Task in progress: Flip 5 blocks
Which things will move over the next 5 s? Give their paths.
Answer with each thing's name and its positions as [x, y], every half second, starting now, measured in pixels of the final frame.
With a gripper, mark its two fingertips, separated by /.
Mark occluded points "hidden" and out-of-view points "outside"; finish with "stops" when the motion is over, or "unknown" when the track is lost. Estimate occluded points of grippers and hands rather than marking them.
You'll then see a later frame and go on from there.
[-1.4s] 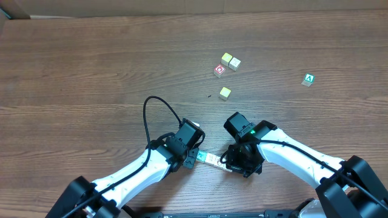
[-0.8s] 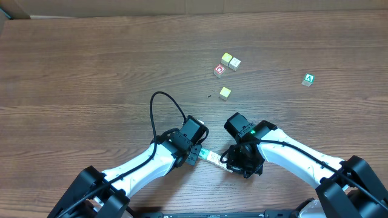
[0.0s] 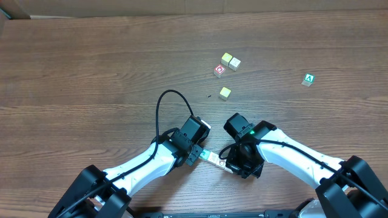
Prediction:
white block with brown picture: [221, 163] [220, 163] [218, 164] [217, 165] [216, 166] [215, 166] [214, 167] [212, 167] stops
robot's left gripper: [189, 145]/[189, 145] [188, 144]/[188, 144] [188, 143]/[188, 143] [189, 141]/[189, 141] [190, 139]/[190, 139] [191, 137]/[191, 138] [193, 136]/[193, 136] [194, 135]/[194, 135] [195, 135]/[195, 135] stops
robot's right gripper: [235, 173]/[236, 173] [230, 178]/[231, 178] [229, 180]/[229, 180] [227, 181]/[227, 181] [224, 183]/[224, 183] [222, 184]/[222, 184] [219, 186]/[219, 186] [217, 186]/[217, 186] [216, 187]/[216, 187] stops

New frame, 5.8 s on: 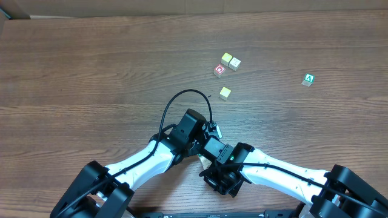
robot's left gripper: [198, 135]/[198, 136] [198, 136]/[198, 136] [198, 135]/[198, 135] [199, 135]/[199, 135] [200, 135]/[200, 135] [202, 134]/[202, 134] [203, 133]/[203, 133] [203, 132]/[203, 133] [204, 133]/[204, 133] stops
robot's right gripper: [214, 188]/[214, 188] [215, 188]/[215, 188] [214, 189]/[214, 189] [214, 189]/[214, 189] [213, 189]/[213, 189] [208, 188]/[208, 188] [205, 187]/[205, 187] [203, 187]/[203, 187] [200, 190]/[200, 190] stops

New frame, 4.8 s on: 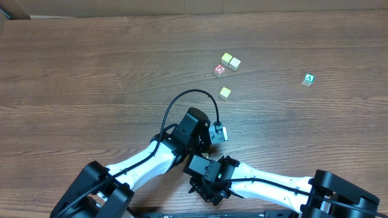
robot's left gripper: [206, 131]/[206, 131] [205, 130]/[205, 130] [201, 127]/[201, 127] [203, 124]/[203, 124] [195, 119]/[195, 119] [192, 118]/[192, 118] [191, 119]/[191, 119] [185, 131]/[185, 131] [190, 135]/[190, 135] [191, 134]/[191, 134] [194, 134]/[194, 134]
robot's right gripper: [201, 190]/[201, 190] [202, 189]/[202, 189] [202, 188]/[202, 188] [202, 188]/[202, 188] [202, 188]/[202, 188] [202, 195]/[202, 195] [216, 205]/[216, 205] [228, 201]/[228, 201] stops

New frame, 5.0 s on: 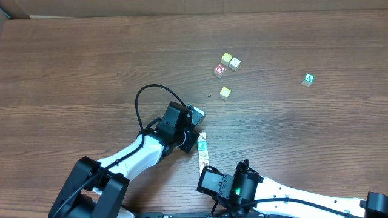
robot's left gripper: [194, 134]/[194, 134] [191, 132]/[191, 132] [172, 114]/[172, 114] [145, 113]/[146, 113] [103, 144]/[103, 144] [66, 199]/[75, 199] [51, 203]/[93, 200] [51, 203]/[93, 200] [57, 173]/[103, 180] [105, 131]/[148, 149] [120, 120]/[153, 127]
robot's right gripper: [228, 200]/[228, 200] [230, 197]/[230, 197] [254, 158]/[254, 158] [310, 137]/[310, 137] [344, 110]/[344, 110] [345, 105]/[352, 116] [337, 93]/[360, 128] stops

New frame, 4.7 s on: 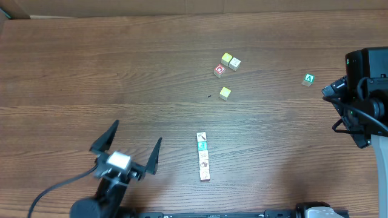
robot's left gripper: [120, 121]/[157, 136] [115, 122]/[147, 125] [115, 128]/[147, 128] stops
robot's right gripper: [337, 93]/[361, 127] [337, 93]/[361, 128] [337, 93]/[361, 127] [337, 93]/[361, 128] [337, 93]/[361, 127] [351, 98]/[372, 136] outside [306, 120]/[337, 116] [273, 130]/[306, 115] [271, 127]/[302, 117] [271, 128]/[301, 120]

